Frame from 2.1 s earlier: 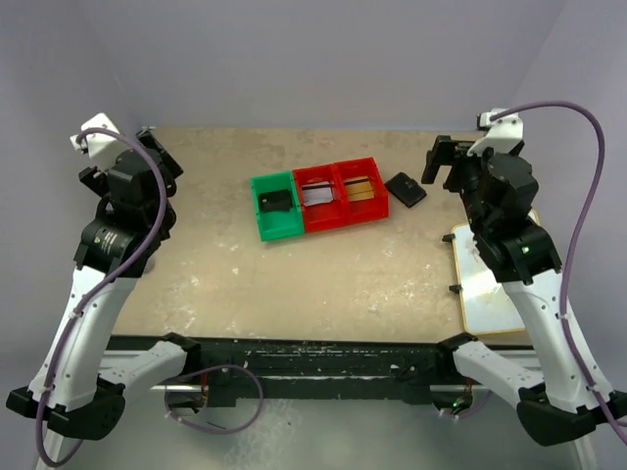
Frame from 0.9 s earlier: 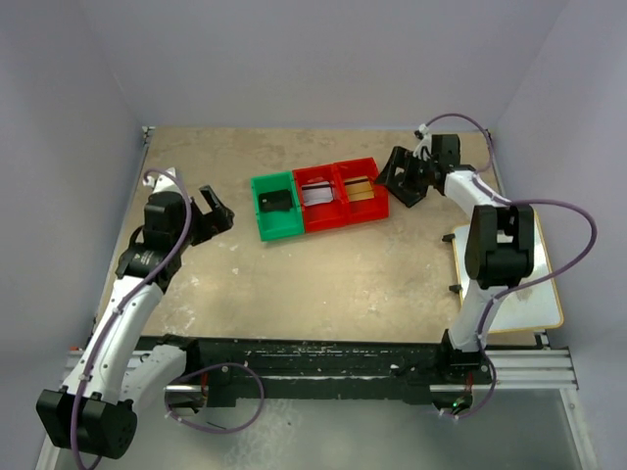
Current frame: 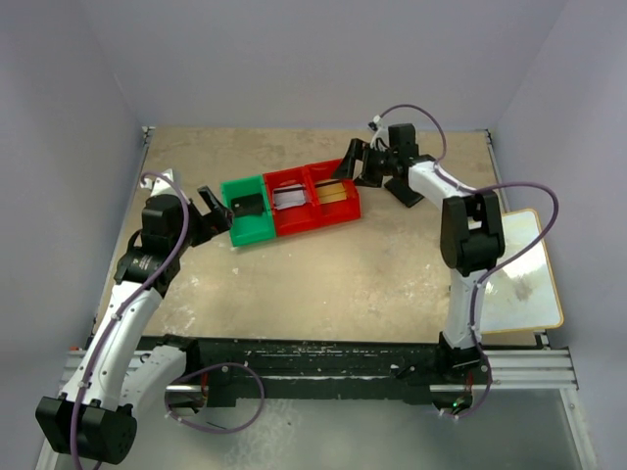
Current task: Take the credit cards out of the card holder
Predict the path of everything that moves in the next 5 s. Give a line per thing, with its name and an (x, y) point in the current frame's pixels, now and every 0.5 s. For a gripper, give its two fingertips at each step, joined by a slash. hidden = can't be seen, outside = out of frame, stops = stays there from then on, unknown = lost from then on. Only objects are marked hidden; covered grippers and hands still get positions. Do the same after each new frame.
black card holder: (405, 190) (405, 190) (405, 190) (403, 192) (401, 194) (401, 194) (400, 195) (400, 196) (395, 218) (372, 260) (347, 282)
robot's left gripper: (200, 227)/(232, 212) (189, 228)/(221, 212) (182, 232)/(215, 214) (183, 233)/(215, 215) (184, 234)/(217, 216) (185, 235)/(218, 218) (185, 236)/(218, 218) (185, 236)/(218, 218) (194, 243)/(225, 226) (198, 256)/(226, 237) (198, 262)/(225, 240)
robot's right gripper: (334, 176)/(353, 182) (396, 141)/(423, 149) (399, 171)/(425, 176) (404, 190)/(418, 193) (404, 193)/(411, 195) (402, 194)/(413, 197) (405, 200)/(414, 202) (409, 198)/(409, 198) (390, 231)/(390, 231) (379, 260)/(379, 260) (330, 299)/(332, 298)

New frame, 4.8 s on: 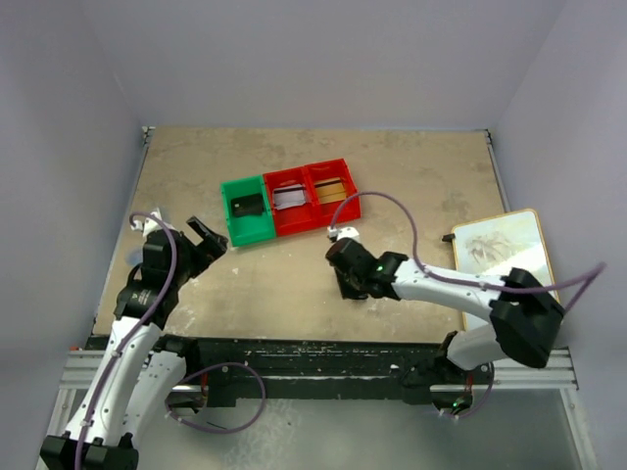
black card holder: (349, 280) (342, 287) (340, 289) (340, 289) (342, 289) (342, 289) (342, 286) (334, 288) (326, 289) (327, 292) (324, 295)
robot's left gripper: (199, 260)/(225, 239) (218, 264)/(241, 245) (286, 266)/(310, 268) (314, 265)/(334, 277) (329, 276)/(343, 289) (330, 285)/(340, 294) (335, 289)/(336, 290) (325, 289)/(327, 290) (321, 275)/(323, 276) (311, 275)/(312, 276) (290, 293)/(292, 294)
robot's right gripper: (344, 287)/(344, 287) (315, 283)/(326, 279) (352, 293)/(363, 295) (351, 290)/(366, 294) (352, 289)/(365, 293) (348, 287)/(361, 291) (344, 282)/(355, 286) (339, 282)/(350, 286) (343, 288)/(356, 290) (352, 280)/(366, 283) (334, 282)/(347, 284)

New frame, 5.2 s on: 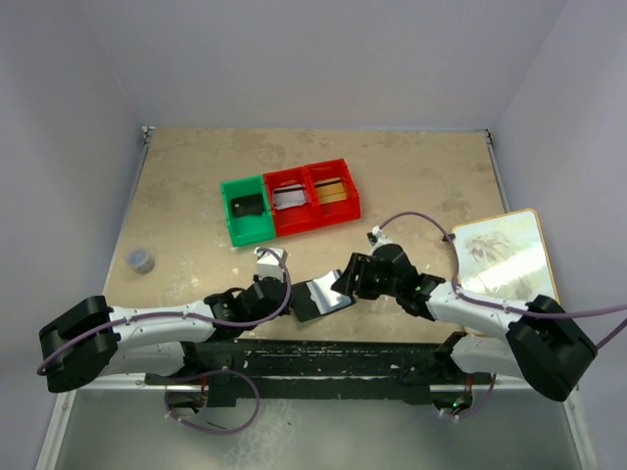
robot's left gripper: (291, 293)/(292, 293) (291, 292)/(292, 293) (291, 292)/(293, 293) (291, 286)/(293, 286) (271, 290)/(283, 288) (271, 289)/(283, 287) (300, 287)/(305, 287) (299, 295)/(301, 295) stops
robot's right gripper: (332, 287)/(345, 289) (329, 286)/(341, 288) (328, 291)/(340, 292) (313, 293)/(323, 294) (289, 300)/(301, 300) (304, 300)/(304, 300) (308, 295)/(308, 295) (318, 287)/(323, 288) (330, 290)/(341, 293) (330, 295)/(341, 297) (320, 296)/(328, 298)

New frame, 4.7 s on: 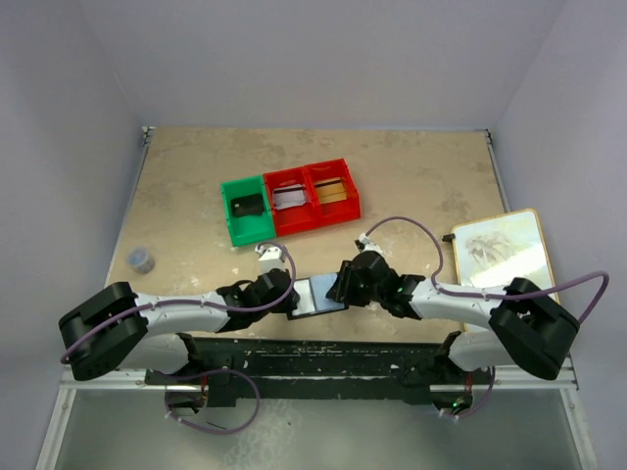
black card holder: (316, 296) (308, 294) (300, 293) (292, 292) stops
robot's left gripper: (296, 296)/(299, 296) (296, 296)/(299, 296) (289, 293)/(292, 292) (267, 288)/(270, 287) (251, 287)/(254, 286) (255, 286)/(259, 285) (267, 291)/(271, 290) (269, 297)/(273, 297) stops
robot's right gripper: (327, 295)/(337, 297) (315, 297)/(324, 299) (306, 289)/(314, 291) (295, 281)/(302, 283) (276, 283)/(283, 284) (280, 288)/(288, 289) (282, 289)/(291, 289) (284, 295)/(292, 296) (287, 298)/(290, 299) (296, 297)/(296, 297) (299, 296)/(300, 297)

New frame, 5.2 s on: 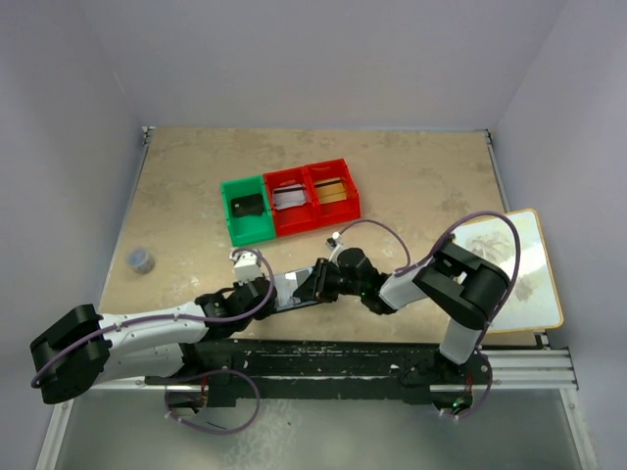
silver credit card: (286, 290) (286, 290) (286, 290) (287, 290) (289, 290) (291, 288) (294, 287) (302, 277) (309, 253) (300, 219) (286, 199)
robot's left gripper: (271, 297)/(274, 297) (271, 297)/(274, 297) (271, 297)/(274, 297) (270, 297)/(275, 297) (278, 290)/(284, 290) (280, 294)/(284, 294) (279, 295)/(282, 295) (276, 294)/(279, 293) (247, 271)/(272, 266) (225, 272)/(250, 262) (224, 274)/(248, 263)
robot's right gripper: (294, 293)/(298, 294) (290, 291)/(294, 292) (291, 288)/(292, 289) (293, 288)/(293, 288) (294, 288)/(294, 288) (293, 288)/(295, 289) (293, 288)/(293, 288) (305, 277)/(305, 277) (316, 252)/(316, 252) (309, 218)/(309, 218) (297, 190)/(297, 190)

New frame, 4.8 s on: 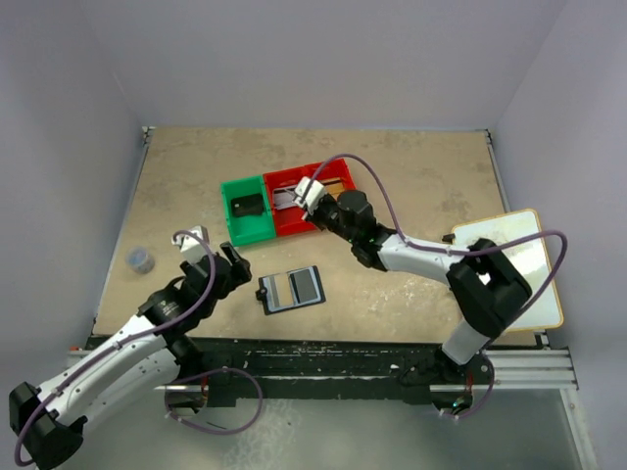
robot's left gripper: (222, 273)/(247, 262) (221, 269)/(246, 258) (213, 263)/(238, 252) (209, 264)/(235, 253) (209, 264)/(235, 253) (211, 265)/(237, 254) (211, 265)/(237, 254) (205, 262)/(232, 250) (205, 267)/(230, 253) (205, 268)/(230, 253) (209, 270)/(234, 256)
robot's right gripper: (302, 201)/(302, 201) (292, 188)/(292, 188) (289, 184)/(289, 184) (289, 186)/(289, 186) (292, 188)/(292, 187) (292, 197)/(292, 186) (292, 175)/(303, 163) (286, 250)/(301, 244) (267, 281)/(284, 275) (269, 287)/(287, 281) (268, 289)/(287, 283)

